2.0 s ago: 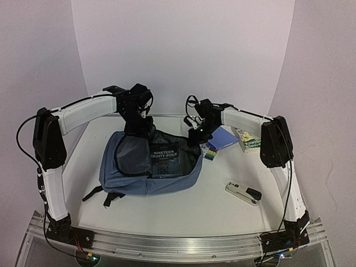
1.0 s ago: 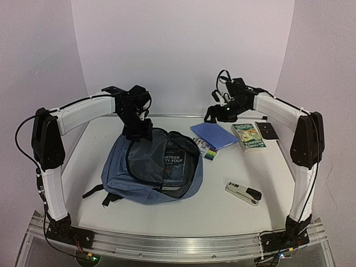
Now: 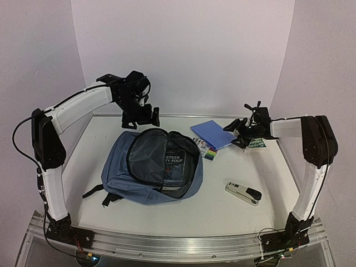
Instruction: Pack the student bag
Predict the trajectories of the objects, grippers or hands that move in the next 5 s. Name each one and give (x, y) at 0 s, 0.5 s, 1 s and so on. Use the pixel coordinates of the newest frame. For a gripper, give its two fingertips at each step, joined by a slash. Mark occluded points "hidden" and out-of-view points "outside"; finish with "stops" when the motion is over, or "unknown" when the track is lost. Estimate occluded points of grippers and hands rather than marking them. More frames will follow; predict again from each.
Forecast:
blue folder: (215, 135) (214, 134) (213, 131) (211, 118) (210, 108) (206, 134) (196, 145) (191, 128) (184, 93) (183, 81) (187, 87)
robot's left gripper: (136, 128)/(159, 126) (136, 124)/(158, 122) (135, 124)/(158, 122) (138, 118)/(160, 117) (151, 105)/(169, 105) (174, 125)/(187, 127) (186, 133)/(190, 135) (185, 123)/(185, 123) (172, 80)/(172, 80) (174, 74)/(174, 74) (176, 80)/(176, 80)
robot's right gripper: (225, 130)/(232, 142) (223, 138)/(228, 150) (223, 140)/(225, 145) (225, 117)/(226, 118) (233, 109)/(234, 109) (232, 130)/(232, 129) (225, 131)/(225, 130) (221, 116)/(223, 114) (215, 94)/(218, 107) (206, 79)/(205, 89) (204, 83)/(203, 88)

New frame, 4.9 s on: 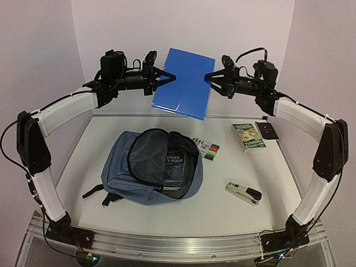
blue backpack: (152, 167) (152, 167) (152, 167) (152, 167) (152, 167) (152, 167) (152, 167) (149, 165) (144, 162) stops
blue folder: (184, 84) (199, 97) (214, 110) (217, 119) (217, 122) (214, 124) (210, 127) (204, 133) (195, 141) (193, 142) (192, 143)
dark Nineteen Eighty-Four book: (171, 169) (171, 169) (171, 169) (171, 169) (171, 169) (171, 169) (171, 169) (166, 167) (157, 165) (154, 165) (154, 166)
robot's left gripper: (175, 78)/(175, 78) (177, 88)/(178, 83) (155, 122)/(171, 115) (170, 152)/(184, 152) (162, 163)/(176, 163) (158, 166)/(169, 167) (136, 150)/(161, 149) (115, 169)/(133, 168) (112, 154)/(112, 154) (112, 134)/(125, 134) (145, 149)/(158, 156)
robot's right gripper: (205, 77)/(204, 82) (201, 92)/(201, 92) (225, 108)/(225, 108) (228, 119)/(228, 119) (228, 121)/(228, 121) (228, 122)/(228, 123) (228, 124)/(228, 125) (212, 133)/(212, 133) (204, 144)/(204, 144) (202, 141)/(203, 141) (202, 141)/(202, 141)

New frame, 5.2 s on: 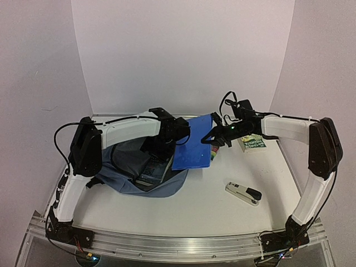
blue backpack: (141, 162) (142, 162) (146, 160) (150, 158) (149, 159) (150, 159) stops
blue folder: (192, 143) (192, 143) (185, 142) (171, 146) (155, 150) (143, 148) (142, 152) (148, 153) (136, 150) (136, 151) (135, 153)
dark Nineteen Eighty-Four book: (154, 166) (154, 166) (156, 164) (164, 162) hidden (164, 162) stops
robot's left gripper: (146, 152)/(158, 159) (143, 154)/(151, 159) (147, 149)/(147, 149) (142, 135)/(142, 135) (141, 136)/(141, 136) (144, 137)/(144, 137) (146, 135)/(146, 135) (146, 135)/(146, 135) (147, 137)/(147, 137) stops
robot's right gripper: (203, 142)/(203, 142) (203, 143)/(203, 143) (198, 142)/(198, 142) (184, 146)/(184, 146) (163, 150)/(163, 150) (152, 145)/(152, 145) (155, 147)/(161, 158) (162, 154)/(164, 157) (147, 148)/(156, 159) (160, 153)/(166, 160) (153, 150)/(153, 150)

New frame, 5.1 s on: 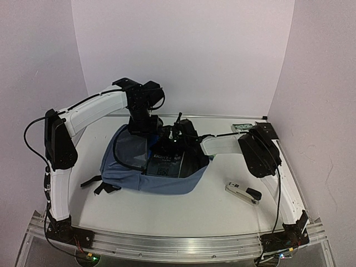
green Treehouse book: (249, 137) (249, 137) (249, 137) (249, 137) (249, 137) (237, 137) (233, 138) (232, 140) (231, 149) stops
robot's left gripper: (148, 138)/(148, 138) (141, 140)/(147, 140) (131, 137)/(154, 135) (129, 131)/(152, 129) (130, 131)/(153, 129) (131, 129)/(154, 126) (144, 121)/(166, 118) (150, 127)/(173, 125) (150, 131)/(172, 130) (148, 131)/(170, 130) (144, 131)/(167, 130)
robot's right gripper: (151, 149)/(151, 150) (158, 139)/(166, 148) (209, 113)/(223, 118) (242, 128)/(257, 127) (246, 138)/(261, 137) (236, 144)/(249, 140) (238, 136)/(252, 137) (237, 143)/(244, 143) (241, 151)/(250, 148) (222, 149)/(233, 144) (221, 155)/(231, 150)

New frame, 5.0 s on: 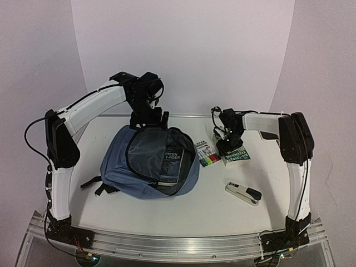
green Treehouse book: (231, 149) (231, 147) (230, 146) (225, 142) (217, 141) (210, 143) (210, 136) (211, 121) (209, 120) stops
robot's left gripper: (144, 131)/(167, 130) (143, 131)/(166, 131) (149, 126)/(172, 125) (173, 115)/(192, 106) (189, 126)/(203, 111) (198, 124)/(200, 121) (198, 122)/(199, 121) (205, 105)/(206, 104) (205, 105)/(205, 104) (205, 101)/(205, 100) (201, 106)/(205, 98)
robot's right gripper: (221, 155)/(231, 150) (225, 151)/(225, 151) (231, 142)/(232, 142) (230, 128)/(231, 128) (215, 126)/(216, 126) (204, 127)/(204, 127) (220, 108)/(232, 112) (224, 111)/(229, 117) (219, 114)/(225, 120) (217, 119)/(222, 124) (213, 124)/(214, 126)

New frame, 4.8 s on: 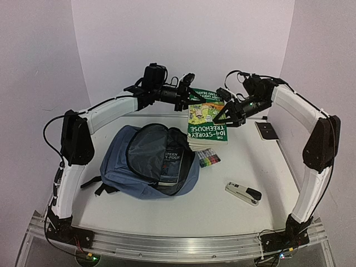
green Treehouse book: (207, 119) (208, 124) (210, 130) (210, 130) (210, 129) (190, 136) (169, 155) (164, 154) (164, 158) (165, 162) (165, 162)
robot's left gripper: (205, 102)/(205, 101) (182, 106)/(197, 95) (152, 148)/(176, 154) (155, 148)/(174, 153) (157, 155)/(162, 157) (153, 141)/(153, 141) (147, 140)/(147, 140) stops
robot's right gripper: (214, 122)/(216, 126) (216, 132)/(217, 134) (218, 133)/(220, 135) (217, 131)/(219, 134) (217, 130)/(219, 133) (196, 135)/(198, 137) (174, 161)/(177, 163) (164, 158)/(168, 161) (172, 150)/(187, 155) (186, 124)/(201, 128) (192, 148)/(205, 139)

